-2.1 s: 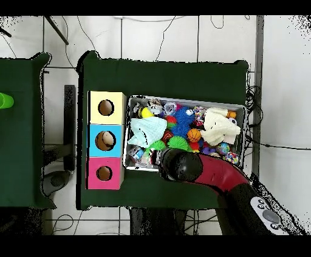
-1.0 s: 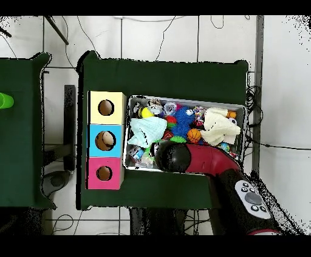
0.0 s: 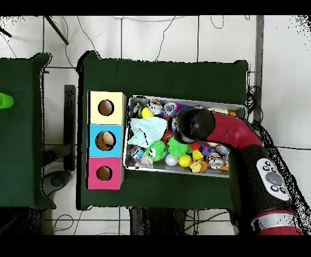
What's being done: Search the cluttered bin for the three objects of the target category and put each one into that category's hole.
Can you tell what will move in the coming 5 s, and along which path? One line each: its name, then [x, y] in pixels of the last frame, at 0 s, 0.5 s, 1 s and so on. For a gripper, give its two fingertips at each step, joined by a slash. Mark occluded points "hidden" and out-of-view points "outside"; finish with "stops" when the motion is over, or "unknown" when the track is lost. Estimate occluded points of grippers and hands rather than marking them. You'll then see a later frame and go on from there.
gripper: [179, 124]/[179, 124] [186, 118]/[186, 118] [183, 115]/[183, 115] [172, 117]/[182, 118] [173, 119]/[182, 120] [180, 118]/[189, 119] [181, 115]/[191, 116] [173, 105]/[182, 106] [175, 103]/[184, 105] stops

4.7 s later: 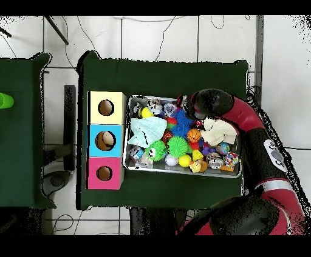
gripper: [176, 104]/[184, 106] [177, 103]/[185, 105] [184, 98]/[193, 100] [187, 96]/[195, 97] [187, 96]/[196, 98] [191, 103]/[200, 106] [191, 110]/[199, 113] [187, 110]/[195, 112] [188, 108]/[195, 109] [193, 107]/[200, 109] [195, 108]/[203, 111]

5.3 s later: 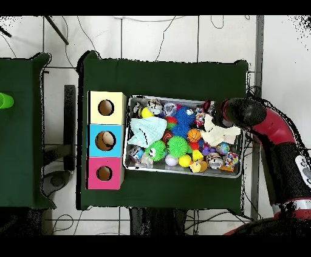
gripper: [201, 107]/[209, 109] [208, 110]/[208, 110] [206, 111]/[209, 112] [201, 112]/[209, 114] [201, 108]/[209, 110] [200, 103]/[208, 105] [200, 103]/[208, 104] [200, 104]/[208, 105] [201, 104]/[201, 104] [201, 104]/[201, 104] [196, 105]/[204, 106]

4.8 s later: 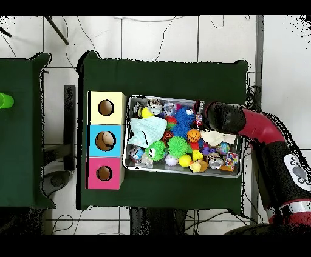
colorful wrapped capsule toy: [199, 112] [199, 112] hidden hidden hidden hidden hidden hidden hidden [199, 111] [198, 98]
gripper: [200, 104]/[201, 104] [193, 106]/[202, 107] [189, 110]/[197, 111] [191, 111]/[199, 112] [196, 113]/[204, 114] [198, 113]/[206, 114] [200, 113]/[204, 114] [202, 114]/[202, 114] [203, 112]/[203, 112] [202, 106]/[202, 106] [201, 88]/[201, 88]

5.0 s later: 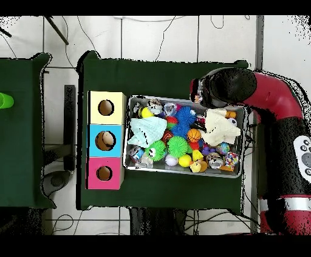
colorful wrapped capsule toy: [198, 98] [174, 101] [129, 106] hidden hidden hidden hidden hidden hidden hidden [109, 102]
gripper: [201, 88]/[201, 88] [185, 84]/[185, 84] [148, 86]/[148, 86] [119, 90]/[119, 90] [129, 91]/[129, 91] [135, 98]/[135, 98] [125, 106]/[125, 106] [123, 109]/[123, 109] [122, 104]/[122, 104] [111, 98]/[111, 98] [103, 99]/[103, 99]

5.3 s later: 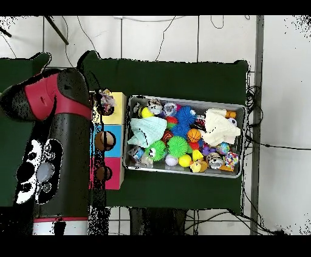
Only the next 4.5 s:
colorful wrapped capsule toy: [106, 100] [107, 100] [110, 101] hidden hidden [112, 106] [109, 107] [108, 106] stops
gripper: [101, 95]/[101, 95] [105, 96]/[105, 96] [114, 99]/[114, 99] [126, 101]/[126, 101] [123, 103]/[123, 103] [115, 106]/[115, 106] [113, 107]/[113, 107] [111, 107]/[111, 107] [112, 110]/[112, 110] [112, 107]/[112, 107]

